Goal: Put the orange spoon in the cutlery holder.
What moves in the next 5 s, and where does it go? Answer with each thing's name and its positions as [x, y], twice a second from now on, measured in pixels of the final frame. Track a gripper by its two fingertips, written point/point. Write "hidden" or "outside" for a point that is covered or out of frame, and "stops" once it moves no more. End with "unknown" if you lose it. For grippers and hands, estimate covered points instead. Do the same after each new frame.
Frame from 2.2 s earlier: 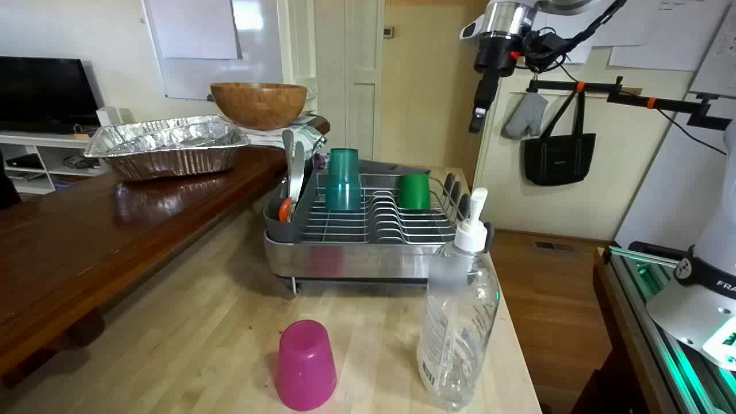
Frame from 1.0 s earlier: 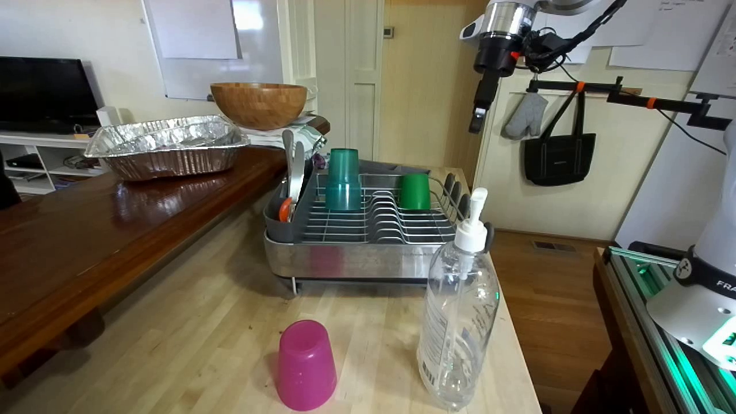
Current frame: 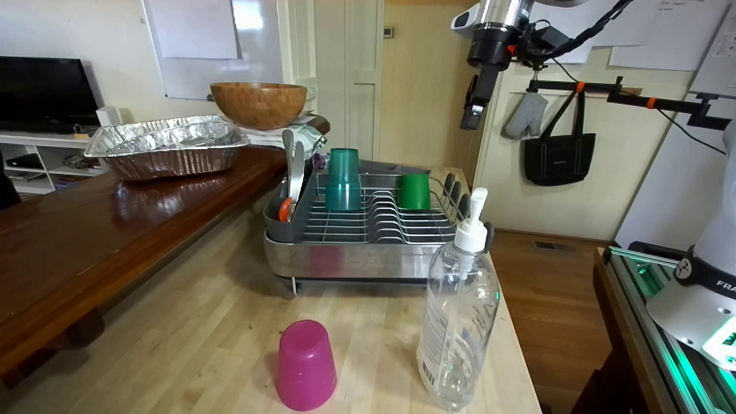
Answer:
gripper: [464, 130]/[470, 131] [425, 119]/[444, 125] [371, 108]/[391, 118] [364, 109]/[383, 118] [341, 112]/[368, 125] [292, 137]/[334, 154] [280, 170]/[329, 180] [260, 179]/[314, 188] [259, 193]/[309, 200] [262, 204]/[303, 210] [273, 207]/[285, 209]

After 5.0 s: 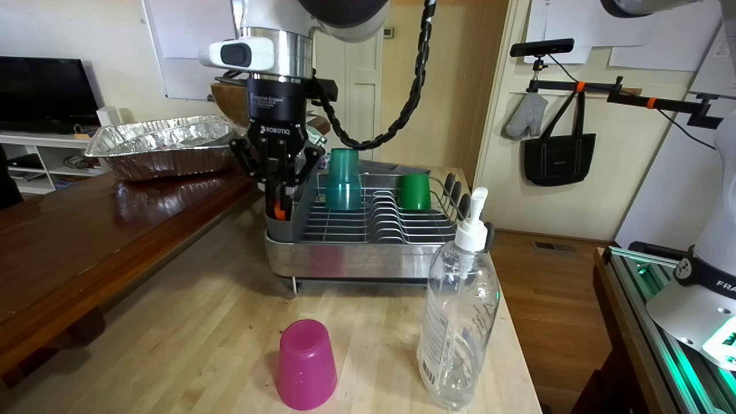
orange spoon: [282, 229] [313, 180] [344, 131] [375, 105] [405, 124] [406, 142] [405, 147] [416, 148] [411, 155] [404, 162] [403, 167]
gripper: [273, 207]/[285, 209] [266, 139]/[271, 141] [305, 60]/[309, 61] [371, 81]/[374, 83] [394, 106]/[396, 108] [394, 123]/[396, 125] [391, 131]/[393, 133] [407, 128]/[407, 130] [398, 136]/[398, 137] [392, 144]/[392, 145] [391, 147]/[392, 150]

